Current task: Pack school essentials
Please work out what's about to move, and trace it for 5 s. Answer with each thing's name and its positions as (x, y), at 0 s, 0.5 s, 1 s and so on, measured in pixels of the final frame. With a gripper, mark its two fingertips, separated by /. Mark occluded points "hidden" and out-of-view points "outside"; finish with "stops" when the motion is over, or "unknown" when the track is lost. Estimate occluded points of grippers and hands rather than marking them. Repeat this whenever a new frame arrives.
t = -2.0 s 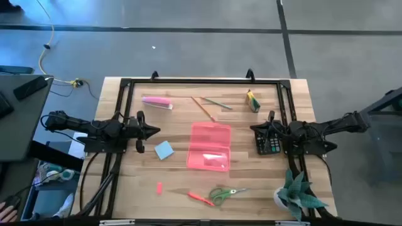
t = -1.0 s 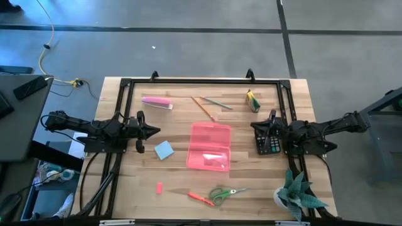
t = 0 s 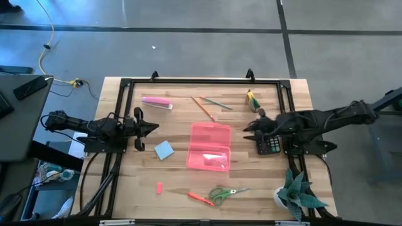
robot's right gripper: (243, 137)/(242, 132) (234, 152)/(233, 146) (228, 165)/(227, 159) (225, 177)/(223, 171) (223, 183)/(221, 176) (222, 196)/(220, 190) (219, 203)/(217, 197) (218, 202)/(216, 197) (217, 199)/(215, 194) stops

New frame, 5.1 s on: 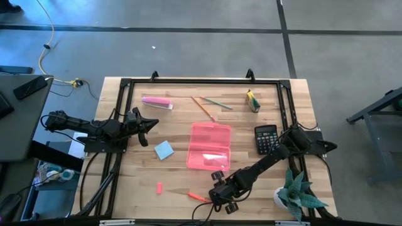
robot's left gripper: (159, 121)/(159, 121) (159, 121)/(159, 121) (159, 121)/(159, 121) (159, 121)/(159, 121) (159, 121)/(159, 121) (159, 121)/(159, 121) (159, 121)/(159, 121) (159, 121)/(159, 121) (159, 121)/(159, 121) (157, 115)/(159, 121) (156, 110)/(158, 117)
robot's right gripper: (218, 197)/(216, 192) (219, 196)/(218, 193) (215, 191)/(214, 188) (203, 167)/(202, 163) (196, 158)/(195, 155) (199, 158)/(197, 156) (200, 159)/(199, 157) (200, 158)/(199, 153) (204, 148)/(203, 142) (223, 134)/(223, 128) (235, 134)/(237, 128)

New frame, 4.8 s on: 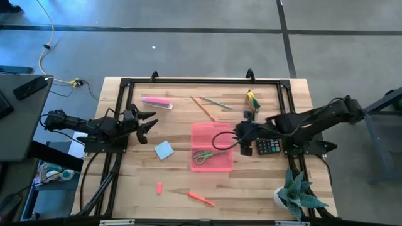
robot's left gripper: (156, 113)/(158, 120) (157, 107)/(160, 113) (164, 134)/(167, 140) (161, 154)/(164, 159) (162, 161)/(165, 166) (164, 161)/(167, 166) (163, 166)/(168, 172) (156, 175)/(162, 180) (153, 182)/(160, 186) stops

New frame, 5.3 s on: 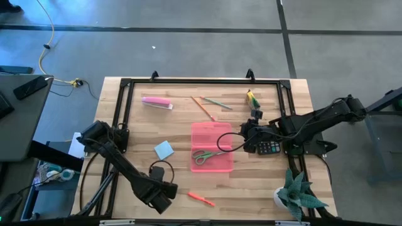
robot's left gripper: (157, 186)/(164, 187) (156, 187)/(163, 188) (155, 188)/(161, 189) (158, 189)/(160, 189) (162, 185)/(164, 186) (176, 164)/(178, 166) (197, 154)/(198, 156) (201, 162)/(202, 164) (200, 163)/(201, 167) (201, 162)/(202, 168) (199, 154)/(199, 160)

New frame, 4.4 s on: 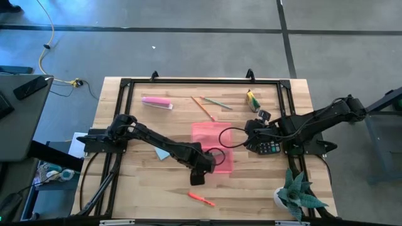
robot's left gripper: (200, 163)/(201, 169) (201, 157)/(201, 162) (191, 146)/(192, 151) (184, 131)/(185, 136) (190, 112)/(191, 117) (186, 103)/(187, 107) (183, 108)/(184, 112) stops
robot's right gripper: (246, 132)/(248, 126) (244, 130)/(246, 124) (233, 120)/(235, 115) (230, 100)/(233, 95) (229, 79)/(232, 74) (221, 73)/(223, 68) (229, 94)/(231, 89) (232, 106)/(234, 102) (228, 109)/(229, 104) (228, 111)/(230, 106) (230, 109)/(230, 109)

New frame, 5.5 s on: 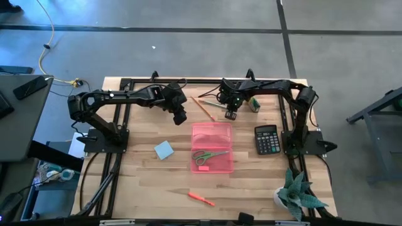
teal pencil: (215, 104) (219, 99) (221, 117) (222, 132) (218, 143) (215, 154) (213, 161) stops
robot's left gripper: (184, 109)/(185, 112) (184, 108)/(185, 112) (183, 107)/(185, 111) (183, 107)/(185, 111) (183, 107)/(185, 111) (183, 107)/(185, 111) (183, 107)/(185, 111) (183, 107)/(185, 111) (182, 107)/(184, 112) (178, 108)/(181, 116) (188, 92)/(189, 101)
robot's right gripper: (230, 109)/(230, 109) (232, 106)/(233, 105) (238, 115)/(238, 115) (236, 138)/(235, 138) (232, 151)/(231, 150) (227, 154)/(227, 153) (228, 153)/(227, 152) (228, 154)/(227, 151) (228, 146)/(228, 142) (233, 121)/(233, 117) (236, 112)/(237, 108)

